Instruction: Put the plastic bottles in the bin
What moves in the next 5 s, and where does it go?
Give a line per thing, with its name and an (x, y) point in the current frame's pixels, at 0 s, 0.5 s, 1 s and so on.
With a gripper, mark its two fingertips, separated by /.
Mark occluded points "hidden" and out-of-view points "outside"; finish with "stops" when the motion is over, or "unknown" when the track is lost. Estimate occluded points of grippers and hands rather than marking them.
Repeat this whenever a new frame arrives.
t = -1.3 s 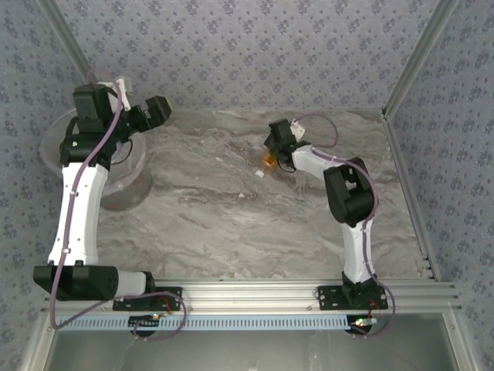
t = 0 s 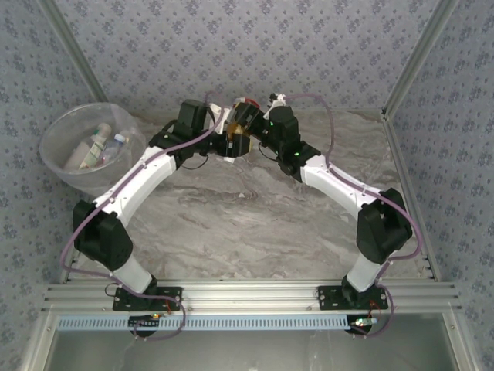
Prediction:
amber drink bottle with red label: (240, 128) (242, 127) (224, 124) (136, 100) (89, 125) (95, 126) (101, 126) (102, 126) (102, 126) (97, 125) (92, 124)
translucent plastic bin: (96, 155) (96, 155) (96, 155) (96, 155) (96, 155) (96, 155) (96, 155) (96, 155) (96, 155) (91, 154) (86, 153)
robot's left gripper: (235, 142)/(250, 145) (239, 141)/(251, 143) (218, 138)/(233, 141) (135, 119)/(156, 116) (93, 149)/(109, 137) (93, 146)/(112, 127) (110, 135)/(137, 121) (145, 148)/(175, 150) (157, 179)/(184, 183) (146, 181)/(171, 180) (145, 180)/(170, 179)
robot's right gripper: (236, 107)/(247, 115) (240, 107)/(259, 118) (293, 106)/(317, 117) (291, 116)/(316, 128) (291, 118)/(316, 130) (291, 119)/(317, 132) (299, 118)/(324, 132) (322, 140)/(351, 151) (343, 184)/(371, 193) (331, 181)/(358, 184) (327, 183)/(353, 184)

